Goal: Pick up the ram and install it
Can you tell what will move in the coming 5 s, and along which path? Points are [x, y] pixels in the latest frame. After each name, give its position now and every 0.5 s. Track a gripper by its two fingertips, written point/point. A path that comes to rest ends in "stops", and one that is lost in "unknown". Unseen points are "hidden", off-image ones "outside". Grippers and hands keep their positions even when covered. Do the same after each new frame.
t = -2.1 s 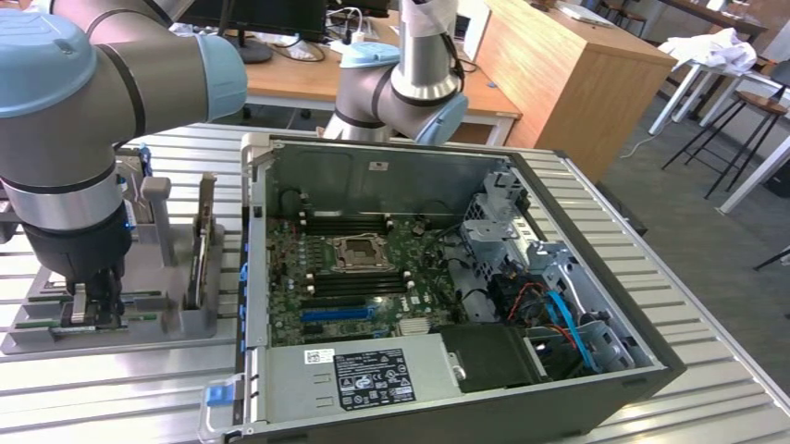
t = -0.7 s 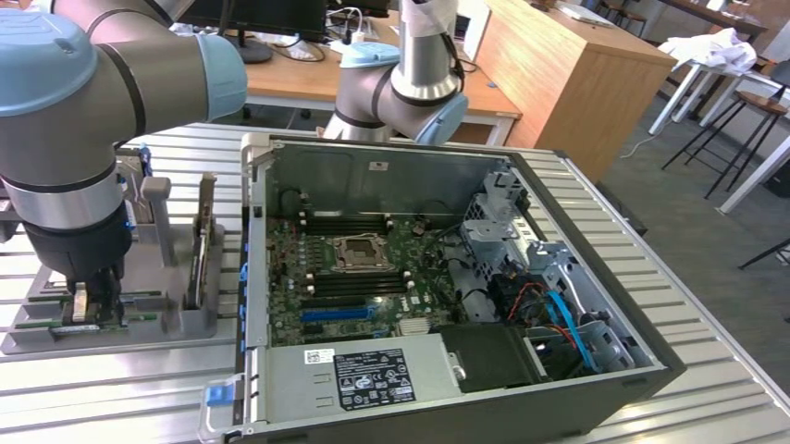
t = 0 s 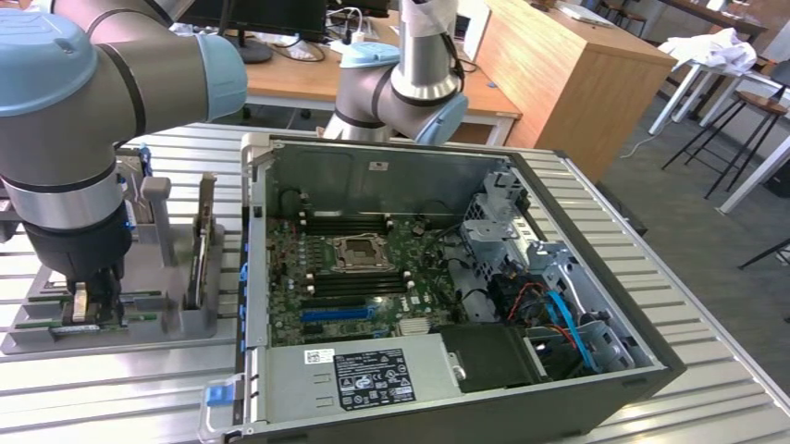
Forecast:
green RAM stick: [89, 328] [89, 328] [89, 328] [89, 328] [89, 328] [89, 328] [89, 327] [88, 324] [85, 318] [81, 311] [78, 302]
black robot gripper: [109, 324]/[109, 321] [109, 324]/[109, 321] [109, 324]/[109, 321] [109, 324]/[109, 321] [109, 324]/[109, 321] [109, 324]/[109, 321] [108, 324]/[108, 320] [107, 322]/[107, 318] [105, 316]/[106, 312] [102, 309]/[104, 305] [99, 300]/[100, 296]

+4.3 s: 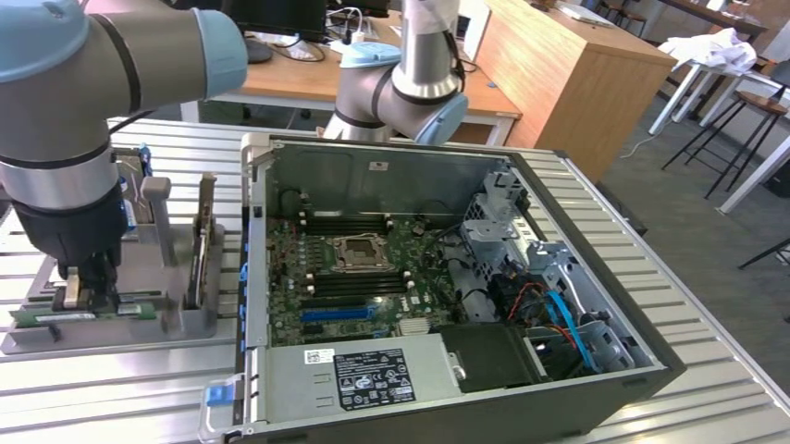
green RAM stick: [83, 314] [79, 305] [75, 296] [72, 287] [68, 279] [64, 269] [59, 254] [56, 245] [54, 238] [51, 229] [49, 222]
black robot gripper: [104, 312]/[105, 308] [100, 303]/[102, 300] [97, 295]/[98, 291] [94, 286]/[95, 282] [90, 278]/[92, 274] [86, 268]/[88, 264] [80, 252]/[81, 249] [77, 244]/[78, 240] [73, 236]/[75, 233] [70, 228]/[72, 224] [68, 220]/[69, 217]

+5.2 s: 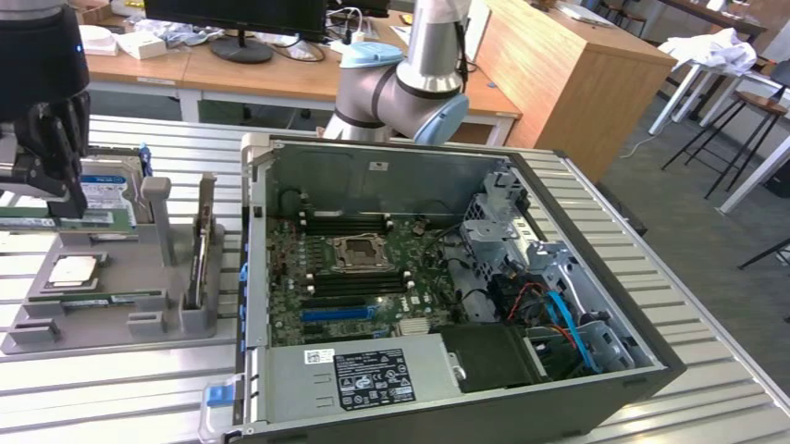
green RAM stick: [48, 220] [46, 213] [44, 206] [42, 201] [41, 196] [39, 190] [37, 185] [37, 184] [40, 184] [48, 184] [62, 184]
black robot gripper: [67, 217]/[68, 213] [64, 211]/[66, 207] [62, 205]/[63, 201] [60, 199]/[61, 195] [57, 193]/[58, 189] [55, 188]/[56, 184] [53, 182]/[55, 179] [53, 181]/[54, 178] [57, 181]/[59, 178] [68, 181]/[69, 178] [81, 182]/[83, 178]

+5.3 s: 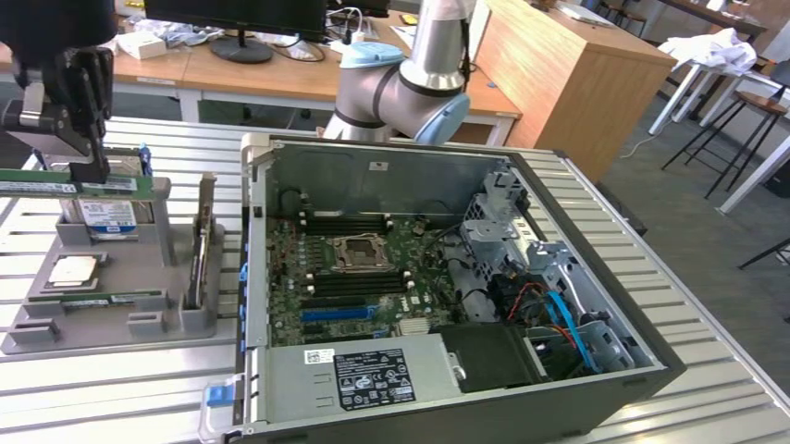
green RAM stick: [69, 185] [80, 185] [91, 185] [103, 186] [115, 186] [128, 186] [144, 187] [159, 188] [175, 188] [191, 189] [208, 189]
black robot gripper: [89, 183]/[90, 179] [102, 183]/[103, 179] [115, 183]/[116, 179] [129, 183]/[130, 179] [142, 183]/[143, 180] [156, 184]/[157, 180] [172, 184]/[173, 180] [187, 184]/[188, 181] [202, 185]/[204, 181] [218, 185]/[219, 181] [235, 186]/[236, 182]

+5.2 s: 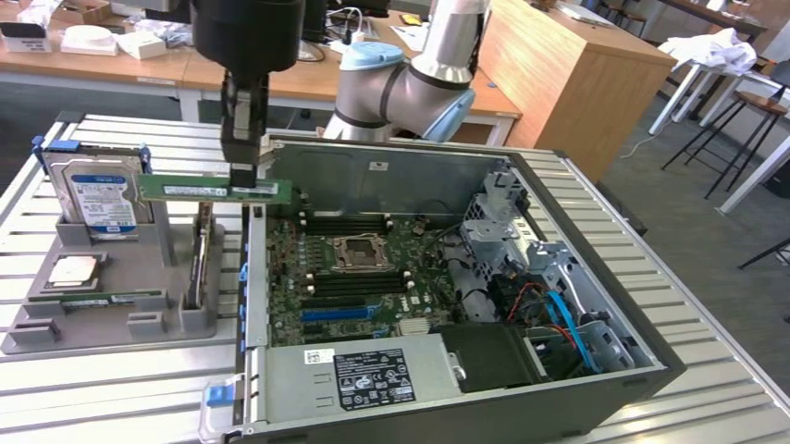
green RAM stick: [215, 189] [231, 190] [247, 190] [263, 190] [278, 191] [293, 191] [308, 191] [321, 192] [333, 192] [344, 192] [357, 192]
black robot gripper: [242, 186]/[243, 183] [259, 187]/[260, 183] [275, 187]/[276, 184] [292, 188]/[292, 184] [306, 188]/[306, 185] [321, 189]/[321, 185] [335, 189]/[335, 185] [348, 189]/[348, 186] [360, 190]/[360, 186] [371, 190]/[371, 186] [383, 191]/[383, 187]

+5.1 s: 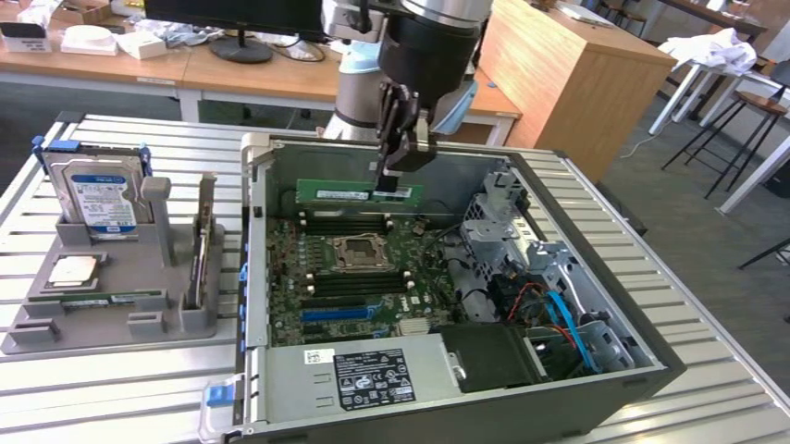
green RAM stick: [359, 192] [366, 193] [373, 194] [380, 194] [384, 193] [383, 190] [382, 188] [381, 185] [380, 183] [389, 183] [394, 183]
black robot gripper: [385, 191]/[385, 187] [393, 191]/[393, 187] [400, 191]/[400, 188] [406, 192]/[406, 188] [410, 191]/[410, 188] [409, 189]/[409, 185] [408, 186]/[408, 183] [407, 183]/[407, 179] [405, 180]/[405, 176] [414, 181]/[414, 177] [420, 181]/[420, 178]

